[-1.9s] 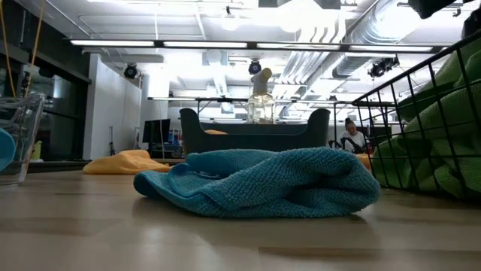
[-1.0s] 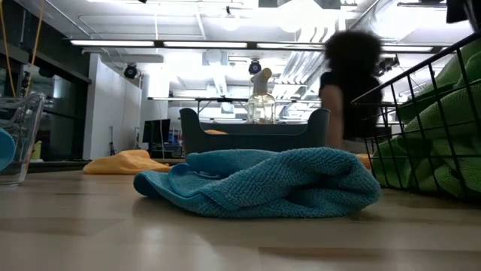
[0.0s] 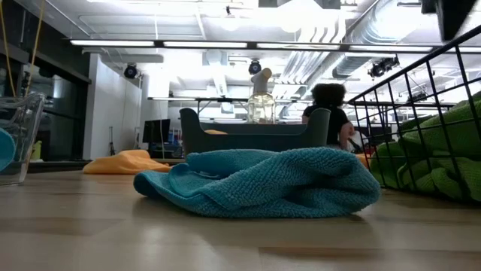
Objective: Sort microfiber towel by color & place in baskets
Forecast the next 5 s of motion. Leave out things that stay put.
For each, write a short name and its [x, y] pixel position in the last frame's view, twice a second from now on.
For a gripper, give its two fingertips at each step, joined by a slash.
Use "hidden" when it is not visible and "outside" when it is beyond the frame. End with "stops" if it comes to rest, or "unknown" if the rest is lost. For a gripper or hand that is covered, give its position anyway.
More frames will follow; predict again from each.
blue microfiber towel: [259, 183] [259, 183] [259, 183] [259, 183] [250, 175] [212, 111] hidden hidden [9, 104] [8, 129] [10, 135]
clear plastic bin: [17, 139] [17, 139] [17, 139] [17, 139] [17, 139] [17, 139] [17, 139] [17, 139] [19, 139] [24, 140] [27, 140]
robot's left gripper: outside [175, 17]/[181, 3] [219, 59]/[216, 38] [271, 134]/[264, 135] [262, 182]/[257, 188] [208, 123]/[208, 123] outside outside outside outside outside
robot's right gripper: [446, 41]/[446, 41] [371, 15]/[383, 26] [354, 23]/[371, 38] [358, 25]/[372, 39] [359, 23]/[374, 38] [358, 23]/[374, 39] [349, 27]/[365, 39] [344, 37]/[362, 45] stops

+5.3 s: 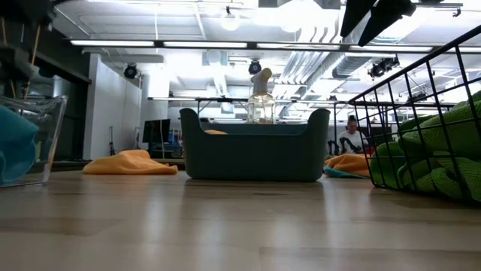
orange microfiber towel: [129, 163] [129, 163] [129, 163] [128, 164] [131, 154] [170, 100] [236, 37] [249, 100] [258, 138] stops
robot's left gripper: outside [7, 11]/outside [127, 124]/[135, 122] [118, 161]/[133, 162] [112, 170]/[113, 170] [161, 68]/[161, 67] [239, 27]/[239, 27] [262, 125]/[262, 124] [239, 120]/[248, 113] [213, 35]/[223, 15] [192, 10]/outside
robot's right gripper: [344, 37]/[361, 45] [344, 37]/[361, 45] [336, 32]/[355, 43] [326, 45]/[348, 54] [328, 36]/[349, 47] [340, 22]/[360, 32] [339, 18]/[361, 28] [339, 16]/[361, 26] [341, 35]/[365, 44] [375, 130]/[403, 132] [375, 154]/[402, 156]

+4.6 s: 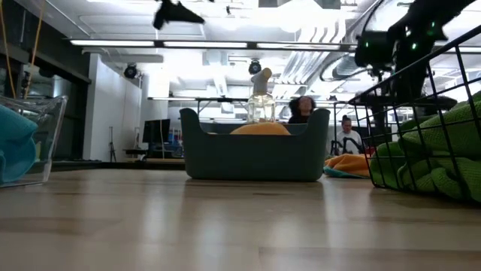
orange microfiber towel: [359, 165] [360, 164] [346, 142] [308, 87] [270, 32] [258, 81] [256, 109] [256, 123] stops
robot's left gripper: [205, 23]/[215, 3] [191, 10]/outside outside outside outside outside outside outside outside outside outside
robot's right gripper: [379, 136]/[407, 139] [375, 160]/[402, 161] [382, 139]/[383, 139] outside outside [262, 24]/[262, 24] [261, 73]/[261, 73] [252, 84]/[265, 96] [340, 96]/[357, 92] [359, 156]/[385, 155] [375, 181]/[390, 177]

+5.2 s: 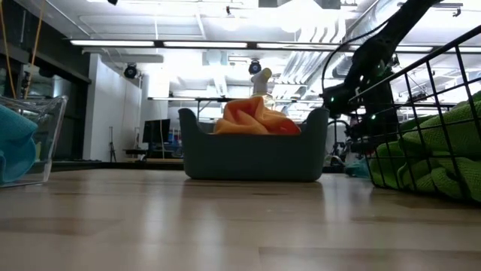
orange microfiber towel: [256, 123] [243, 120] stops
teal microfiber towel: [368, 167] [342, 105] [274, 5] [263, 2] [263, 3] [207, 9] [104, 11] [3, 81] [2, 104] [5, 97] [7, 89]
robot's left gripper: outside [186, 10]/outside [242, 3]/outside outside outside outside outside outside outside outside outside
robot's right gripper: [394, 174]/[396, 173] [351, 91]/[351, 91] outside outside outside outside outside outside/[325, 20] [317, 1]/[325, 23] stops

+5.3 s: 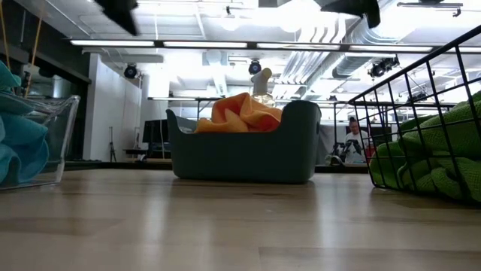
robot's left gripper: [130, 35]/[115, 19] [168, 41]/[169, 40] [157, 58]/[157, 58] [147, 74]/[147, 74] [147, 74]/[147, 74] [147, 75]/[147, 75] [147, 75]/[147, 75] [147, 75]/[147, 75] [139, 62]/[139, 62] [130, 50]/[130, 50] [130, 56]/[130, 56]
robot's right gripper: outside/[321, 9] [331, 3]/[332, 5] [345, 17]/[345, 17] [392, 23]/[392, 23] [390, 31]/[390, 31] [386, 27]/[386, 27] [378, 52]/[378, 52] [378, 67]/[378, 67] stops

